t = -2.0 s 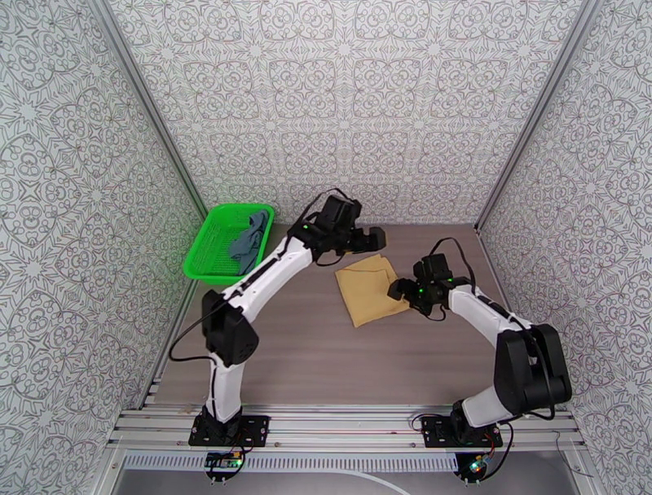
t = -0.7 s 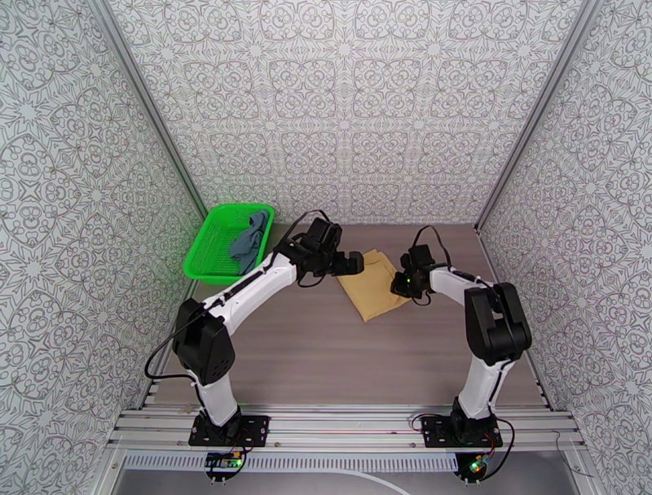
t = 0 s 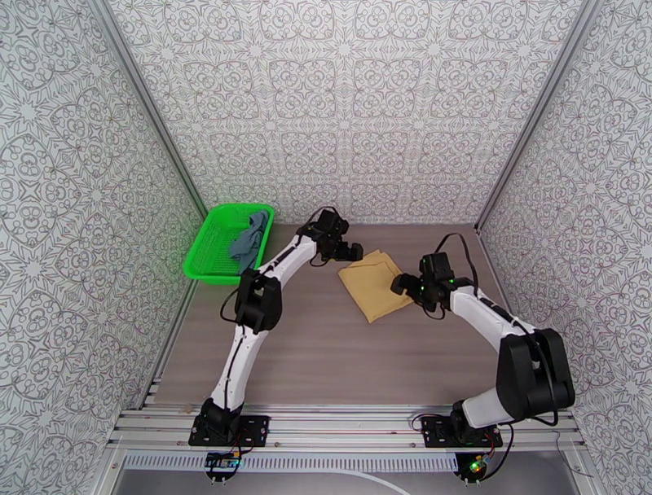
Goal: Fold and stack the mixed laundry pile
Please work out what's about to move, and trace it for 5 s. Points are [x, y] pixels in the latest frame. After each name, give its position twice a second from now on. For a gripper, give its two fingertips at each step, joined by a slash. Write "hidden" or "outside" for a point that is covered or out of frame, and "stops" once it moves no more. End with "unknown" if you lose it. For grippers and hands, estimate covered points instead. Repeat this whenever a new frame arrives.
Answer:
folded tan cloth: [376, 285] [376, 285] [361, 282] [350, 272] [348, 260] [346, 249] stops
blue tank top: [249, 242] [249, 242] [249, 242] [249, 242] [249, 242] [249, 242] [249, 242] [249, 242] [249, 243] [246, 239] [237, 229]
left gripper: [361, 247]/[360, 261] [370, 262]/[367, 273] [354, 273]/[350, 285] [335, 276]/[332, 291] [337, 278]/[334, 293] [338, 280]/[336, 294] [329, 262]/[328, 276] [243, 226]/[249, 239] [243, 238]/[246, 248] [242, 235]/[243, 238] [239, 199]/[240, 203]
right gripper: [395, 280]/[393, 292] [387, 287]/[390, 298] [380, 283]/[381, 288] [369, 267]/[370, 272] [365, 256]/[366, 261] [362, 245]/[363, 251] [369, 231]/[369, 243] [381, 262]/[381, 276] [380, 280]/[380, 294] [381, 288]/[381, 304] [380, 286]/[380, 302]

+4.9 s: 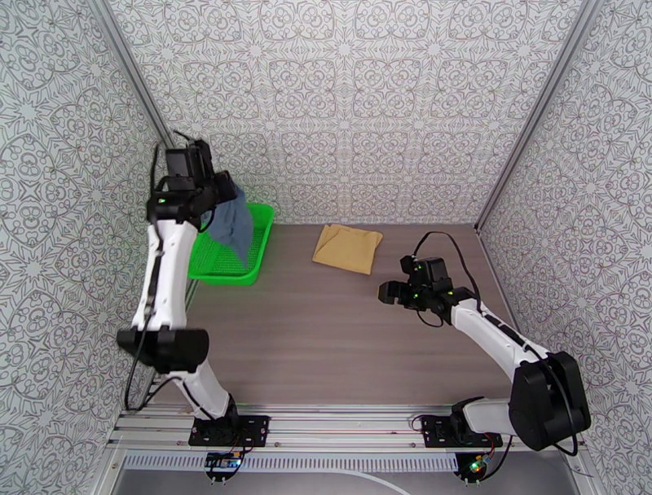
blue tank top: [230, 222] [264, 257] [298, 291] [325, 318] [323, 317] [325, 316] [337, 315] [346, 316] [354, 318] stops
left gripper: [234, 189]/[235, 193] [258, 236]/[259, 240] [282, 283]/[282, 287] [300, 320]/[299, 324] [295, 317]/[294, 321] [296, 312]/[295, 318] [324, 305]/[323, 321] [322, 297]/[320, 312] [320, 289]/[317, 302] [317, 288]/[315, 297] [317, 294]/[316, 299]
right gripper: [382, 286]/[382, 302] [370, 287]/[370, 302] [357, 287]/[358, 301] [348, 288]/[349, 300] [352, 289]/[353, 297] [361, 293]/[362, 297] [390, 305]/[390, 309] [401, 314]/[401, 318] [411, 323]/[411, 327] [411, 323]/[411, 328] [392, 301]/[393, 310]

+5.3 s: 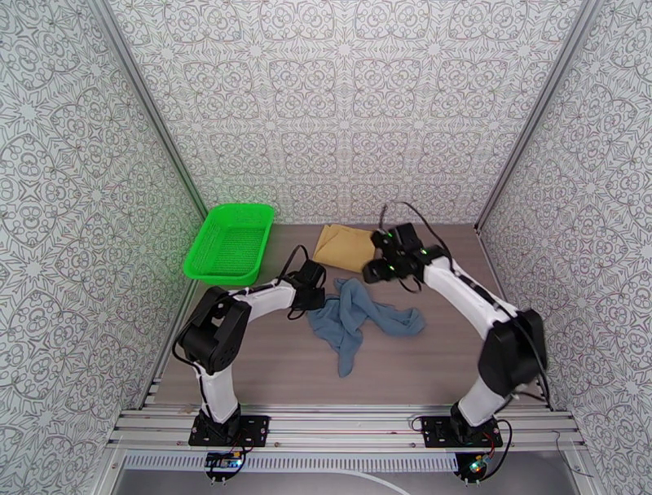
blue tank top: [356, 319] [354, 319] [354, 320] [343, 296] [331, 272] [341, 323] [344, 343] [344, 343] [344, 343] [347, 327] [346, 330]
left gripper: [322, 300]/[321, 305] [316, 302]/[315, 307] [315, 306]/[314, 310] [289, 286]/[289, 290] [264, 266]/[264, 270] [268, 284]/[268, 288] [275, 310]/[274, 314] [275, 310]/[274, 314] [275, 310]/[274, 314] [274, 308]/[273, 312] [272, 299]/[272, 303]
right gripper: [365, 268]/[368, 282] [334, 272]/[340, 283] [331, 282]/[337, 290] [365, 265]/[368, 271] [398, 247]/[398, 252] [412, 288]/[412, 292] [405, 346]/[405, 362] [386, 316]/[386, 330] [381, 322]/[381, 327] [402, 296]/[402, 300] [411, 324]/[411, 329]

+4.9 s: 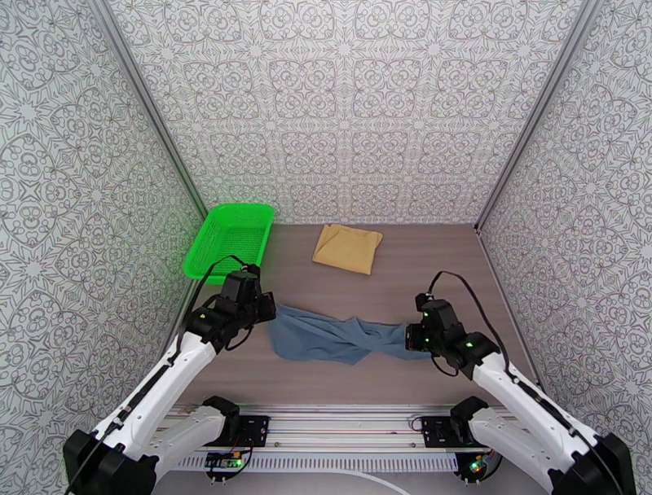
blue tank top: [343, 337] [357, 299] [350, 315] [342, 332] [338, 337] [337, 328] [336, 323] stops
left gripper: [274, 310]/[273, 314] [266, 258]/[266, 262] [268, 267]/[267, 271] [270, 276]/[269, 280] [276, 279]/[275, 283] [288, 275]/[287, 278] [300, 260]/[298, 268] [310, 238]/[310, 254] [284, 318]/[284, 334] [281, 364]/[264, 379] [282, 364]/[265, 380]
right gripper: [406, 338]/[406, 342] [430, 269]/[430, 274] [422, 278]/[422, 283] [414, 287]/[414, 291] [407, 289]/[407, 293] [399, 282]/[400, 286] [399, 270]/[399, 279] [402, 256]/[401, 271] [404, 280]/[404, 296] [388, 290]/[388, 307] [381, 296]/[382, 313]

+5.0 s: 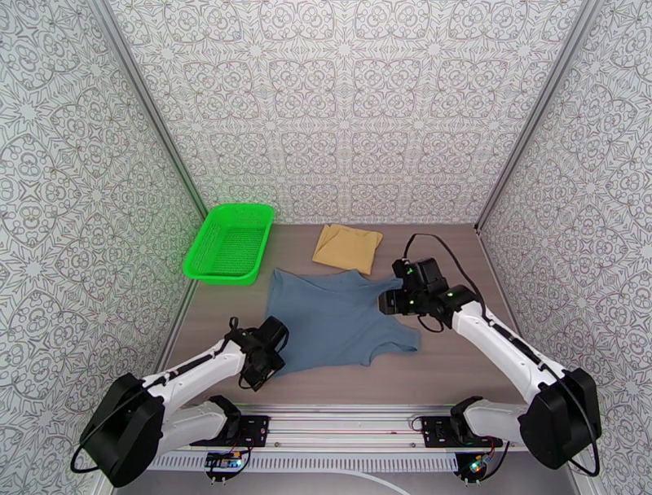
left gripper: [282, 364]/[265, 380] [272, 365]/[269, 369] [265, 363]/[262, 367] [265, 363]/[262, 367] [263, 355]/[260, 359] [262, 342]/[259, 346] [264, 333]/[261, 337] [268, 324]/[256, 335] [270, 317]/[251, 337] [267, 328]/[253, 342] [269, 330]/[258, 341]
right gripper: [381, 296]/[382, 313] [352, 350]/[360, 366] [342, 371]/[354, 384] [341, 370]/[352, 383] [343, 370]/[350, 378] [344, 364]/[349, 369] [345, 353]/[349, 357] [345, 345]/[350, 350] [343, 340]/[351, 348] [338, 337]/[347, 349] [337, 335]/[346, 347]

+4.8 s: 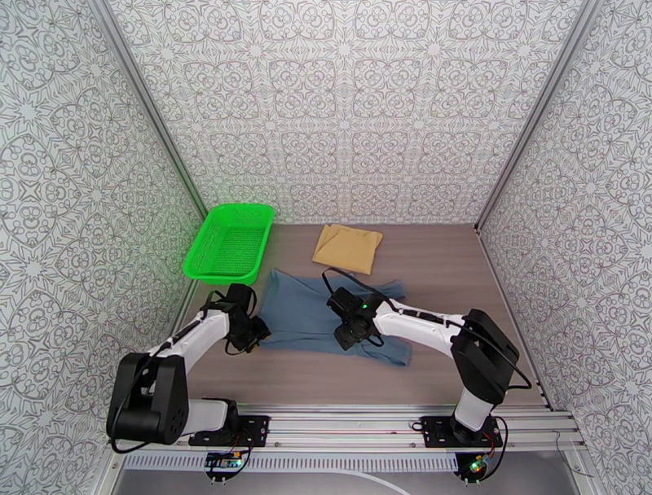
blue tank top: [330, 316] [330, 316] [330, 316] [330, 316] [330, 316] [331, 316] [340, 319] [349, 322] stops
left gripper: [269, 332]/[257, 344] [269, 327]/[260, 337] [270, 323]/[263, 329] [271, 316]/[265, 322] [275, 307]/[264, 318] [280, 302]/[272, 315] [283, 294]/[277, 307] [285, 286]/[281, 300] [294, 272]/[286, 286] [302, 274]/[290, 285] [302, 289]/[293, 296]
right gripper: [337, 335]/[346, 347] [337, 335]/[346, 347] [337, 334]/[346, 347] [337, 334]/[346, 346] [338, 334]/[347, 346] [350, 336]/[355, 344] [359, 337]/[363, 346] [368, 338]/[372, 347] [369, 300]/[374, 311] [368, 276]/[372, 286] [368, 276]/[371, 283]

